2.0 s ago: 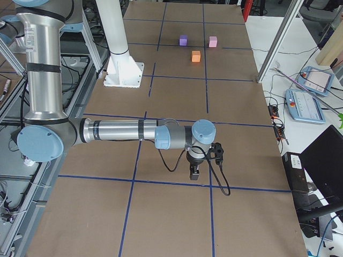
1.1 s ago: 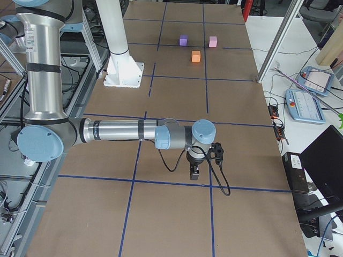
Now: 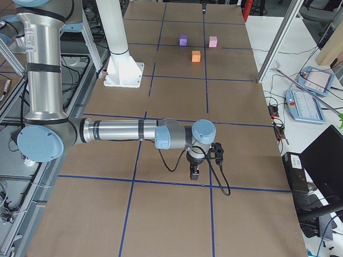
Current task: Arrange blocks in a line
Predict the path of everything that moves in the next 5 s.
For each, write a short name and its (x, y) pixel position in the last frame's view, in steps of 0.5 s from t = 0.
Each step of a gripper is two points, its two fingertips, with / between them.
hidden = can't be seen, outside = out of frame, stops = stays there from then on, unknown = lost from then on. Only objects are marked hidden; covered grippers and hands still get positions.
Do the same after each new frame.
right gripper: (204, 14)/(204, 9) (203, 29)/(203, 24) (201, 44)/(201, 38) (199, 52)/(199, 46) (197, 55)/(197, 50) (195, 58)/(195, 53) stops

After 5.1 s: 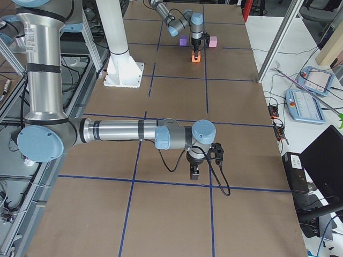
orange block: (196, 56) (197, 55) (199, 45) (201, 34) (202, 28) (199, 36) (197, 41) stops
right gripper: (196, 59)/(196, 55) (197, 58)/(197, 54) (199, 48)/(199, 44) (201, 37)/(201, 33) (202, 30)/(202, 27) (199, 38)/(199, 34) (197, 43)/(197, 40) stops

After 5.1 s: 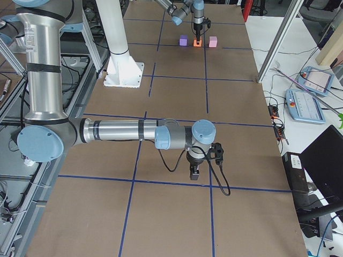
right gripper: (198, 44)/(198, 40) (200, 39)/(200, 34) (202, 33)/(202, 29) (203, 19)/(203, 15) (204, 7)/(204, 3) outside outside outside outside outside outside

